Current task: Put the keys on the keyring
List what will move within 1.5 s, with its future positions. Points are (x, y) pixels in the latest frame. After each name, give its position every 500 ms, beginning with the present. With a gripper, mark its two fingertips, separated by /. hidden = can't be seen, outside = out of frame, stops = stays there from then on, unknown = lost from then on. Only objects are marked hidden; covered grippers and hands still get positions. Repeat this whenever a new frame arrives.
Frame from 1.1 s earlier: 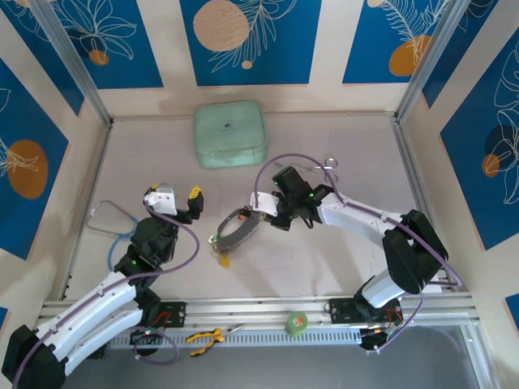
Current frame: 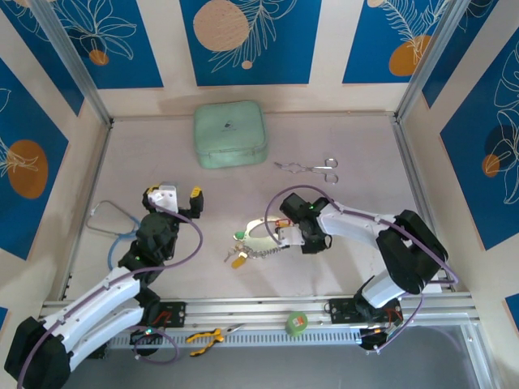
robot's left gripper: (160, 186)/(193, 187) (150, 186)/(182, 186) (142, 191)/(172, 189) (152, 194)/(180, 195)
robot's right gripper: (313, 246)/(313, 239) (325, 190)/(337, 182) (325, 193)/(338, 190) (330, 183)/(343, 181)

